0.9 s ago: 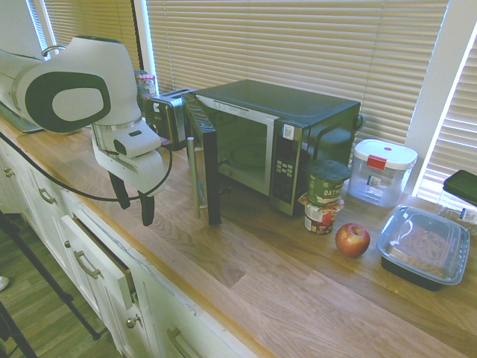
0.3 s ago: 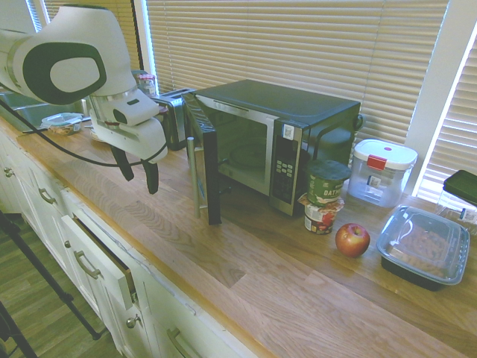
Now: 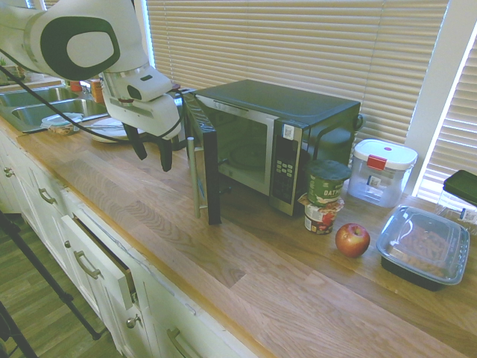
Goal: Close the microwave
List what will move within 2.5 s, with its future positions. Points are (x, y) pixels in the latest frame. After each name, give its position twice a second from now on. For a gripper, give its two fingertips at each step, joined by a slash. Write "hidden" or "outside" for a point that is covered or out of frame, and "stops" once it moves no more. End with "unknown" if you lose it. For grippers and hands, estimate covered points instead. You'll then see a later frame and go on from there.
microwave door: (200, 154) (207, 152) (215, 150) (224, 146) stops
gripper: (167, 166)/(146, 155) (194, 155)/(173, 145) (223, 144)/(205, 135) (239, 139)/(220, 130) (236, 142)/(216, 132) (191, 171)/(170, 158)

